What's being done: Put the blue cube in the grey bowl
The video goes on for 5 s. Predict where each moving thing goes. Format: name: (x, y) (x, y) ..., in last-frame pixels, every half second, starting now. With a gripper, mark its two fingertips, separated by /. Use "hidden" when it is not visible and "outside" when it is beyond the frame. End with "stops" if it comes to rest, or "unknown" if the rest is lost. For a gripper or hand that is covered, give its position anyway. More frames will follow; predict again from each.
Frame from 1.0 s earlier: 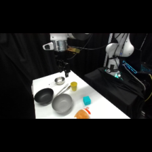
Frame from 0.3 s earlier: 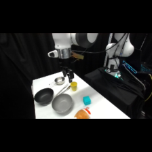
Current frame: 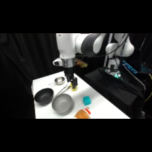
blue cube: (87, 100) (87, 100) (87, 100) (87, 100) (87, 100) (87, 100) (87, 100) (86, 100) (82, 96) (78, 92) (74, 89)
black robot gripper: (68, 81)/(74, 88) (73, 86)/(78, 93) (77, 88)/(82, 96) (81, 90)/(86, 98) (84, 93)/(89, 100) (85, 95)/(90, 103) (84, 96)/(89, 104) (85, 98)/(88, 103) (81, 95)/(84, 100) (77, 91)/(79, 95) (72, 87)/(75, 91)

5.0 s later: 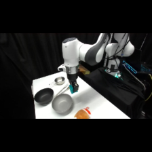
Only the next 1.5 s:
blue cube: (74, 89) (69, 92) (64, 96) (60, 99)
black robot gripper: (72, 87)/(75, 91) (68, 90)/(70, 95) (63, 94)/(65, 98) (59, 97)/(61, 101)

